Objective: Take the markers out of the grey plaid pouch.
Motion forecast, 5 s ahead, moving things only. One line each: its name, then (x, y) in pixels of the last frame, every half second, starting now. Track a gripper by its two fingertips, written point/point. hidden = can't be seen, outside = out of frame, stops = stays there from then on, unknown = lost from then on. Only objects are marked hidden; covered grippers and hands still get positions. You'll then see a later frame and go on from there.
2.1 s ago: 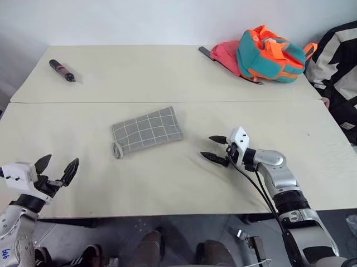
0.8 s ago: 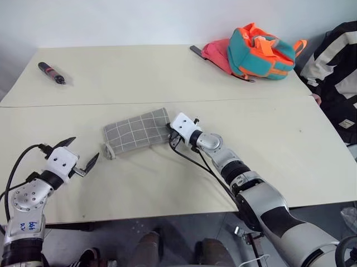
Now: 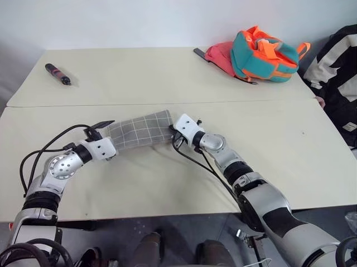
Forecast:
grey plaid pouch: (141, 132) (144, 130) (149, 130) (153, 133) (160, 127) (160, 132) (159, 133) (148, 119) (154, 121) (166, 132) (167, 133)
left gripper: (115, 121)/(119, 146) (125, 132)/(125, 141) (130, 137)/(130, 143) (133, 137)/(136, 147) (136, 135)/(142, 144) (136, 138)/(142, 143) (135, 137)/(140, 140) (130, 122)/(132, 126) (139, 126)/(140, 130) (153, 140)/(152, 143) (155, 141)/(154, 144)
right gripper: (168, 126)/(168, 132) (171, 120)/(168, 134) (172, 117)/(169, 134) (172, 123)/(173, 134) (174, 122)/(177, 129) (179, 125)/(180, 131) (184, 124)/(181, 132) (185, 113)/(182, 128) (171, 119)/(166, 135) (154, 135)/(150, 151) (156, 140)/(153, 153)

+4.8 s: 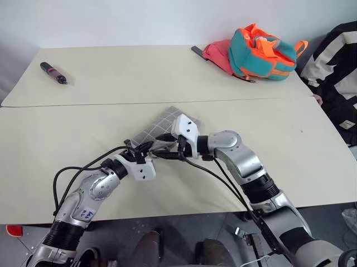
grey plaid pouch: (166, 132) (168, 133) (169, 133) (167, 132) (166, 131) (160, 130) (158, 128) (158, 128) (159, 128) (159, 130) (161, 138)
left gripper: (154, 141)/(153, 144) (156, 142)/(155, 144) (157, 142)/(157, 144) (155, 141)/(153, 143) (154, 140)/(153, 143) (149, 139)/(148, 142) (148, 137)/(146, 140) (148, 136)/(147, 139) (149, 137)/(148, 139) (149, 140)/(147, 142) (147, 150)/(145, 152)
right gripper: (155, 138)/(152, 153) (157, 144)/(155, 154) (158, 148)/(158, 154) (158, 148)/(157, 159) (162, 154)/(162, 164) (175, 153)/(174, 162) (168, 155)/(165, 161) (158, 156)/(155, 158) (155, 153)/(155, 155) (160, 155)/(159, 157) (172, 158)/(171, 160)

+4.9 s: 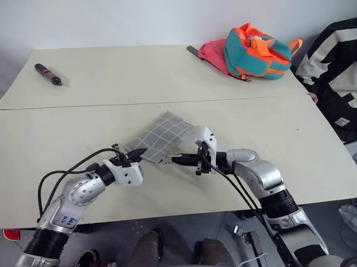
grey plaid pouch: (161, 137) (160, 142) (155, 149) (156, 146) (155, 140) (163, 140) (179, 152) (182, 152) (182, 152) (183, 155) (184, 156)
left gripper: (147, 149)/(146, 151) (146, 154)/(143, 157) (134, 162)/(132, 167) (126, 159)/(127, 164) (134, 154)/(134, 155) (141, 155)/(141, 157) (157, 164)/(157, 166) (160, 164)/(160, 166) (161, 164)/(161, 166) (163, 165)/(162, 167) (164, 166)/(164, 168)
right gripper: (172, 157)/(171, 160) (171, 160)/(170, 162) (194, 144)/(194, 146) (203, 143)/(203, 146) (209, 104)/(209, 111) (212, 87)/(209, 95) (191, 129)/(191, 131) (191, 127)/(191, 129) (180, 145)/(181, 147) (178, 151)/(179, 155) (176, 153)/(177, 160)

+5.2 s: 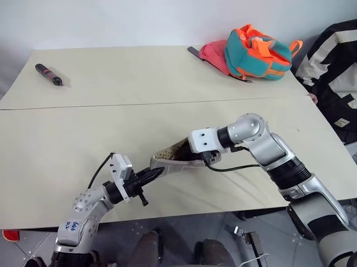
grey plaid pouch: (185, 156) (185, 156) (185, 157) (178, 149) (175, 145) (172, 142) (173, 143) (175, 143) stops
green and pale blue highlighter: hidden (185, 164) hidden (178, 146) (204, 138) (226, 131) (218, 134) hidden hidden hidden hidden
left gripper: (165, 167)/(165, 169) (165, 167)/(165, 170) (165, 167)/(165, 169) (159, 160)/(158, 162) (155, 158)/(154, 160) (152, 156)/(152, 159) (153, 158)/(153, 160) (155, 158)/(155, 160) (157, 159)/(157, 161) (159, 156)/(158, 159) (161, 157)/(161, 159)
right gripper: (175, 152)/(176, 162) (176, 155)/(177, 166) (175, 158)/(176, 163) (178, 140)/(180, 150) (200, 133)/(201, 140) (218, 127)/(217, 133) (215, 84)/(211, 99) (179, 123)/(180, 140) (171, 140)/(172, 149) (166, 145)/(169, 153) (166, 146)/(169, 154)

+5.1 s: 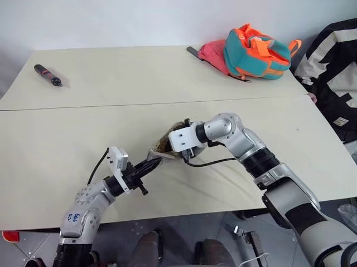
grey plaid pouch: (176, 143) (175, 144) (179, 144) (181, 147) (181, 155) (179, 156) (179, 154) (178, 143) (172, 137) (177, 142) (176, 148)
left gripper: (162, 157)/(161, 160) (162, 157)/(161, 159) (164, 158)/(163, 160) (164, 160)/(164, 163) (164, 166)/(164, 169) (162, 167)/(162, 169) (161, 163)/(161, 165) (157, 150)/(157, 153) (151, 149)/(151, 151) (159, 155)/(159, 158) (160, 160)/(159, 163)
right gripper: (166, 146)/(169, 154) (163, 147)/(167, 155) (168, 146)/(170, 153) (173, 146)/(174, 154) (172, 153)/(174, 162) (169, 155)/(172, 163) (170, 153)/(172, 160) (176, 141)/(178, 148) (182, 132)/(184, 137) (171, 136)/(174, 147) (168, 144)/(171, 154)

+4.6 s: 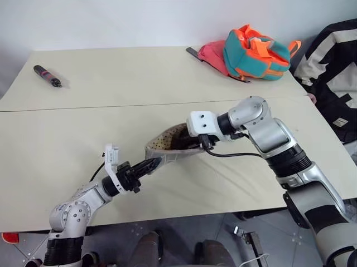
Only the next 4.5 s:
grey plaid pouch: (179, 144) (176, 149) (172, 152) (171, 151) (171, 152) (164, 140) (148, 127) (118, 114) (123, 125) (132, 135)
black marker with red end: hidden hidden hidden hidden hidden hidden (179, 125) (186, 122) (189, 144) (185, 151)
left gripper: (162, 157)/(161, 160) (159, 161)/(159, 163) (157, 163)/(157, 166) (158, 165)/(157, 168) (158, 166)/(158, 169) (148, 151)/(148, 154) (129, 137)/(129, 140) (95, 122)/(96, 126) (105, 133)/(114, 144) (120, 149)/(138, 169)
right gripper: (173, 139)/(176, 150) (167, 145)/(170, 156) (163, 151)/(166, 160) (162, 153)/(165, 160) (163, 155)/(166, 160) (167, 134)/(169, 142) (172, 121)/(173, 129) (178, 117)/(177, 123) (181, 135)/(181, 150) (175, 127)/(170, 152)

